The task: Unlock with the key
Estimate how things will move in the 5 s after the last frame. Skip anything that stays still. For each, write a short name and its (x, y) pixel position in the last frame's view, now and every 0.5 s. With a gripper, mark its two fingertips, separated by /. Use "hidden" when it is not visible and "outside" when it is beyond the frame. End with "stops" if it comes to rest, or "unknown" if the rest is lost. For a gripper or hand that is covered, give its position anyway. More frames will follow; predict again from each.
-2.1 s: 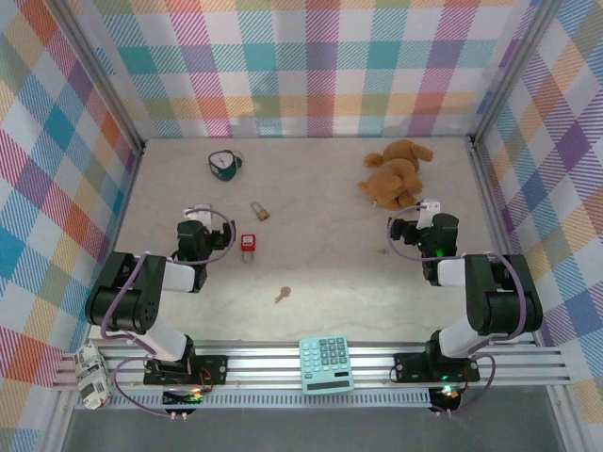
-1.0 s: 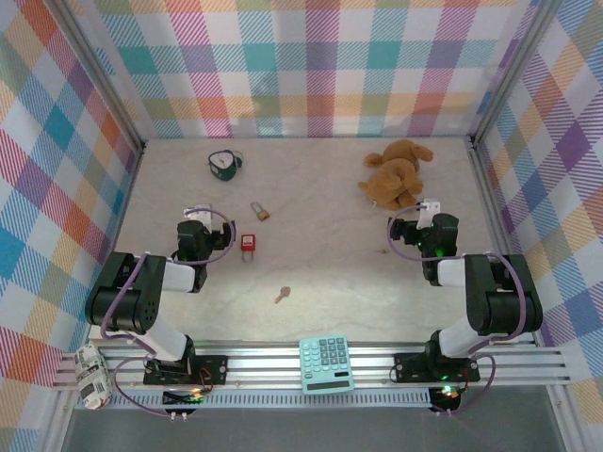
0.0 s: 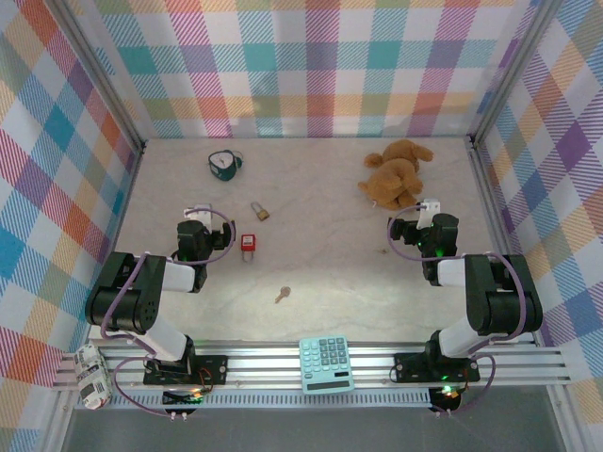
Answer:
robot's left gripper: (195, 222)/(226, 221) (195, 222)/(226, 221) (195, 222)/(226, 221) (195, 222)/(226, 221) (195, 222)/(226, 221) (188, 204)/(221, 202) (158, 209)/(181, 185) (222, 244)/(250, 233) (234, 242)/(257, 238) (238, 245)/(258, 242) (240, 250)/(254, 249)
robot's right gripper: (395, 217)/(425, 216) (395, 217)/(425, 216) (395, 217)/(425, 216) (395, 217)/(425, 216) (395, 217)/(425, 216) (395, 217)/(425, 216) (405, 165)/(438, 172) (361, 238)/(388, 243) (359, 250)/(384, 255) (356, 255)/(378, 259) (355, 254)/(377, 257)

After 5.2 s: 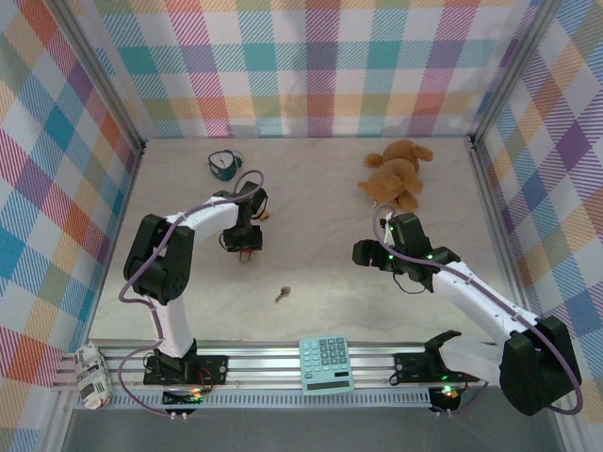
red padlock: (246, 249) (269, 264) (266, 261) (262, 258) stops
small metal key: (283, 295) (283, 295) hidden hidden hidden (292, 286) (293, 286) (294, 285) (294, 285) (294, 285) hidden
robot's left gripper: (240, 250)/(254, 249) (264, 261)/(278, 263) (253, 262)/(277, 269) (235, 245)/(263, 248) (200, 246)/(231, 239) (196, 249)/(227, 240) (199, 249)/(229, 241) (198, 253)/(227, 243) (194, 257)/(223, 247) stops
robot's right gripper: (355, 253)/(377, 257) (356, 253)/(379, 256) (350, 258)/(373, 261) (315, 281)/(338, 277) (273, 297)/(298, 286) (292, 295)/(316, 284) (307, 286)/(326, 275) (281, 279)/(294, 273) (286, 278)/(294, 274) (287, 277)/(291, 275) (286, 267)/(289, 266)

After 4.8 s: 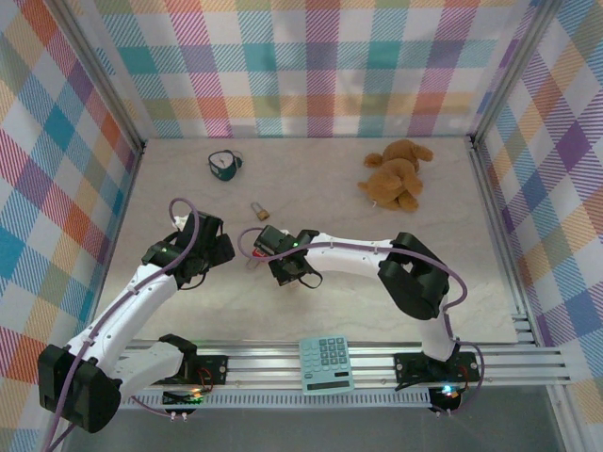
small metal key: hidden (293, 257) (291, 239) (301, 256) hidden (287, 272) hidden hidden hidden hidden hidden
robot's left gripper: (194, 257)/(222, 247) (196, 257)/(224, 247) (200, 252)/(228, 242) (203, 247)/(230, 236) (203, 247)/(230, 236) (204, 247)/(231, 236) (205, 258)/(232, 247) stops
robot's right gripper: (286, 272)/(289, 270) (283, 242)/(286, 241) (285, 225)/(288, 224) (296, 246)/(299, 244) (279, 280)/(290, 273) (293, 265)/(302, 261) (282, 288)/(290, 281) (285, 285)/(291, 277) (283, 280)/(287, 275) (284, 275)/(285, 274) (282, 265)/(283, 264)

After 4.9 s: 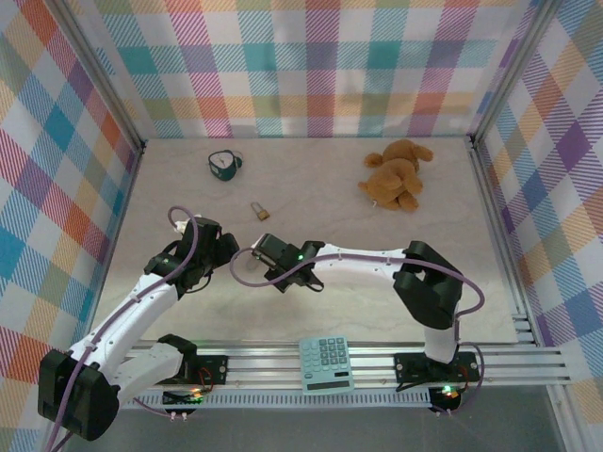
robot's left gripper: (203, 256)/(228, 244) (226, 250)/(249, 243) (267, 247)/(289, 258) (297, 245)/(315, 265) (297, 241)/(316, 260) (304, 246)/(320, 265) (306, 238)/(320, 253) (311, 238)/(321, 249) (314, 242)/(318, 247) (317, 245)/(317, 245) (317, 245)/(317, 246)
robot's right gripper: (280, 268)/(281, 267) (291, 252)/(292, 252) (312, 231)/(313, 231) (310, 232)/(310, 232) (310, 230)/(310, 229) (307, 228)/(308, 228) (310, 236)/(310, 236) (309, 236)/(310, 236) (313, 233)/(313, 233) (316, 231)/(317, 231) (319, 230)/(319, 230)

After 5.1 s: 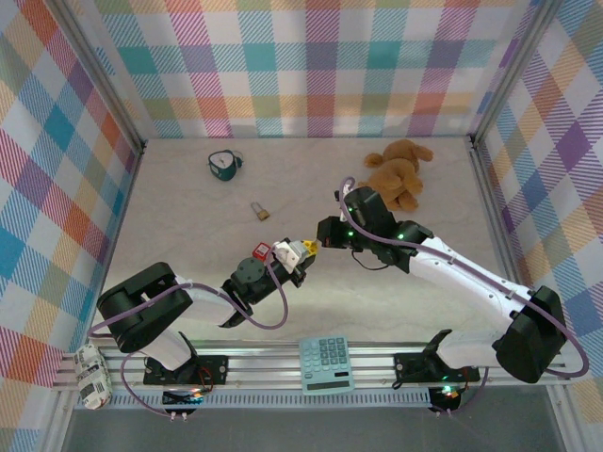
robot's left gripper: (317, 245)/(317, 245) (317, 246)/(317, 246) (315, 249)/(315, 249) (308, 248)/(308, 248) (311, 249)/(311, 249) (314, 258)/(314, 258) (314, 260)/(314, 260) (316, 258)/(316, 258) (316, 259)/(317, 259) (300, 234)/(316, 247) (236, 213)/(267, 209)
robot's right gripper: (319, 229)/(320, 229) (323, 228)/(324, 228) (323, 231)/(324, 232) (321, 225)/(341, 225) (320, 247)/(331, 239) (318, 248)/(323, 243) (316, 249)/(319, 246) (316, 249)/(317, 246) (316, 248)/(316, 247) (316, 240)/(316, 239) (323, 236)/(323, 236)

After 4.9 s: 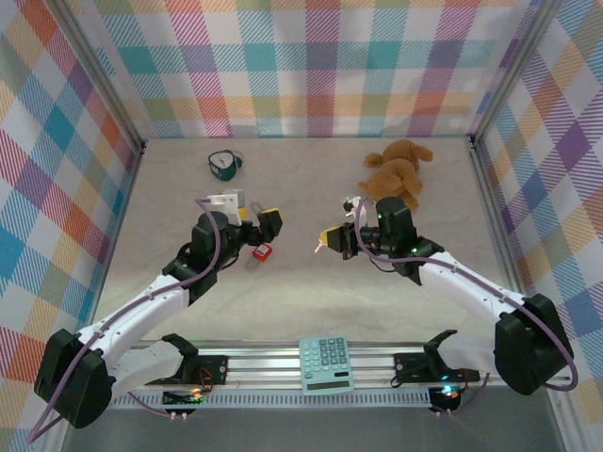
red padlock: (259, 255) (259, 255) (259, 255) (259, 255) (259, 255) (259, 255) (259, 256) (261, 257) (261, 257) (267, 254) (283, 255)
small metal key: (320, 246) (326, 249) (326, 249) (326, 249) (326, 249) (326, 248) (328, 244) (328, 245) (328, 246) (329, 245) (333, 239)
robot's left gripper: (246, 211)/(276, 211) (236, 227)/(262, 228) (255, 250)/(274, 255) (255, 251)/(273, 256) (251, 246)/(273, 252) (252, 251)/(272, 256) (253, 257)/(269, 261) (254, 257)/(270, 262) (257, 258)/(268, 261) (263, 256)/(273, 258) (275, 258)/(285, 263)
robot's right gripper: (322, 236)/(322, 236) (327, 239)/(328, 239) (327, 239)/(327, 238) (328, 239)/(328, 238) (328, 239)/(328, 239) (328, 238)/(329, 238) (330, 235)/(330, 235) (328, 237)/(328, 237) (329, 235)/(329, 235) (331, 235)/(332, 235) (338, 230)/(338, 230)

